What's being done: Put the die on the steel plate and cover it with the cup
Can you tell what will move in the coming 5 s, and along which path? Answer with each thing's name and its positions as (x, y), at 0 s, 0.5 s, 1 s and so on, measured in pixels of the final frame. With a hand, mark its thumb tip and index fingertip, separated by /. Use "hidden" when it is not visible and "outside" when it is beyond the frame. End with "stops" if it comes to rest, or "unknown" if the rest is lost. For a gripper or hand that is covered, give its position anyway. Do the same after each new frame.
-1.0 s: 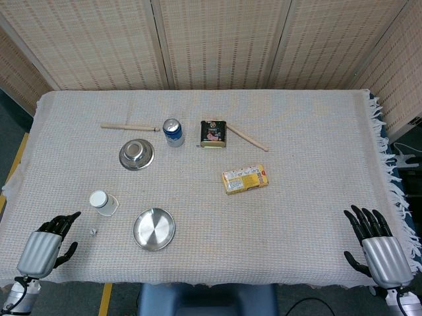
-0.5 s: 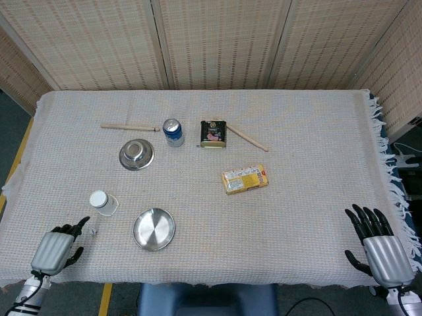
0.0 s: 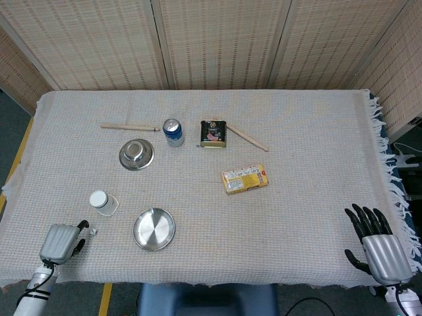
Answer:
small white die: (94, 232) (94, 232) (94, 232) (94, 232) (123, 229) (143, 228) (155, 230) stops
left robot hand: (84, 240)/(88, 226) (94, 238)/(98, 225) (94, 236)/(96, 227) (95, 236)/(96, 228) (123, 233)/(125, 224) (142, 232)/(146, 223) (151, 232)/(157, 219) (128, 224)/(136, 198) (97, 215)/(101, 181) (99, 213)/(105, 188) (101, 212)/(106, 193)

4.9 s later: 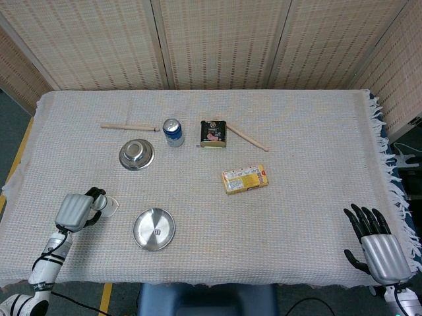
small white die: (157, 232) (157, 232) hidden hidden hidden hidden hidden hidden hidden hidden (137, 219)
white paper cup: (105, 204) (112, 207) (141, 227) (151, 229) (146, 225) (147, 227) (138, 221) (142, 232) (140, 222) (129, 215) (101, 208)
round steel plate: (154, 229) (154, 229) (154, 229) (154, 229) (150, 226) (150, 227) (144, 224) (144, 224) (145, 224) (140, 220) (140, 220)
left robot hand: (100, 212)/(105, 193) (106, 215)/(111, 196) (134, 235)/(142, 216) (144, 239)/(153, 220) (140, 234)/(148, 215) (142, 236)/(151, 218) (133, 230)/(141, 211) (142, 243)/(152, 224) (136, 231)/(143, 213) (124, 224)/(130, 205) (98, 216)/(102, 196)

